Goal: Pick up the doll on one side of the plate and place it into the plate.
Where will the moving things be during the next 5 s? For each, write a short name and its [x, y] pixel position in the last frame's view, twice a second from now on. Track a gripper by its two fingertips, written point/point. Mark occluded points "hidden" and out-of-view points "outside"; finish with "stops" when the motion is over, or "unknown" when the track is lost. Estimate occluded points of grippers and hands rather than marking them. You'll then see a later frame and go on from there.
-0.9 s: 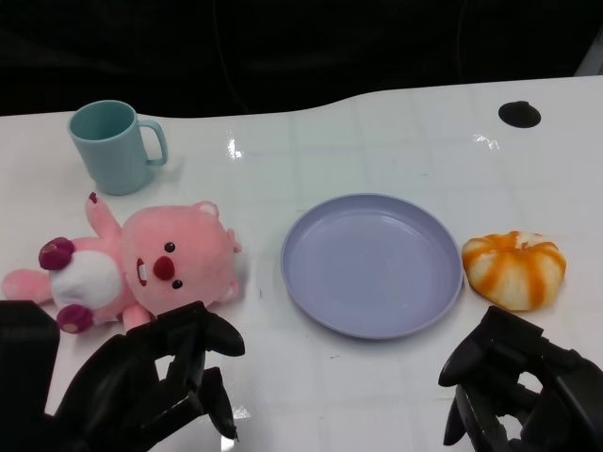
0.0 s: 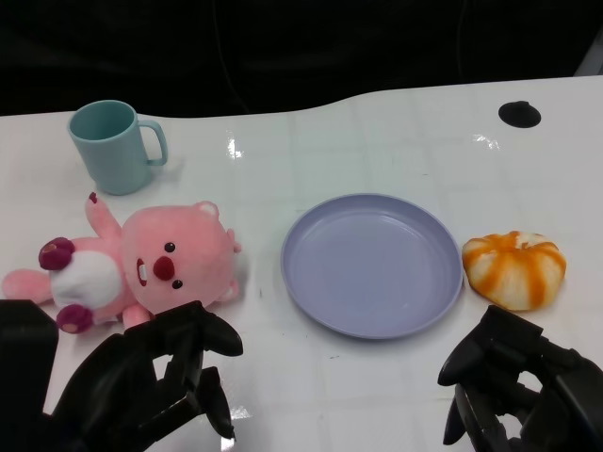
pink plush doll: [136, 266] [136, 266] [136, 266] [136, 266] [136, 266] [136, 266] [134, 265] [129, 255] [139, 243] [151, 220] [209, 195]
left gripper: [199, 322]/[240, 351] [193, 310]/[240, 315] [191, 300]/[231, 267] [185, 311]/[194, 207] [132, 296]/[147, 181] [113, 299]/[126, 202] [101, 299]/[119, 222] [98, 286]/[109, 234] [109, 277]/[117, 219] [120, 260]/[124, 194] [175, 234]/[179, 166]
right gripper: [447, 443]/[440, 381] [446, 443]/[439, 383] [445, 443]/[438, 383] [443, 440]/[435, 379] [444, 443]/[436, 382] [442, 444]/[435, 384] [440, 446]/[432, 386] [440, 449]/[433, 388] [436, 450]/[429, 388] [429, 450]/[423, 388] [430, 450]/[423, 393]

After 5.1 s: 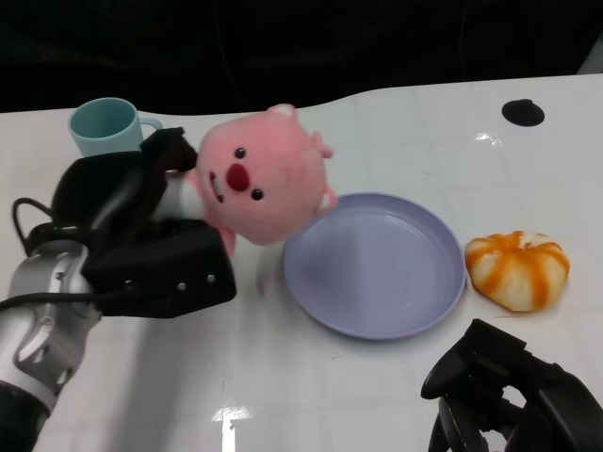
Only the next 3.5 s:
pink plush doll: [222, 189] [318, 191] [355, 216] [358, 224] [361, 233] [363, 240] stops
left gripper: [188, 229]/[192, 160] [283, 223]/[288, 158] [321, 237]/[328, 181] [306, 249]/[317, 186] [290, 260]/[307, 192] [271, 268]/[296, 204] [209, 301]/[268, 304] [189, 331]/[236, 356]
right gripper: [431, 450]/[423, 395] [433, 450]/[427, 399] [426, 450]/[419, 403] [425, 450]/[418, 402] [423, 450]/[417, 401] [422, 450]/[416, 404] [419, 450]/[413, 407] [430, 450]/[423, 404]

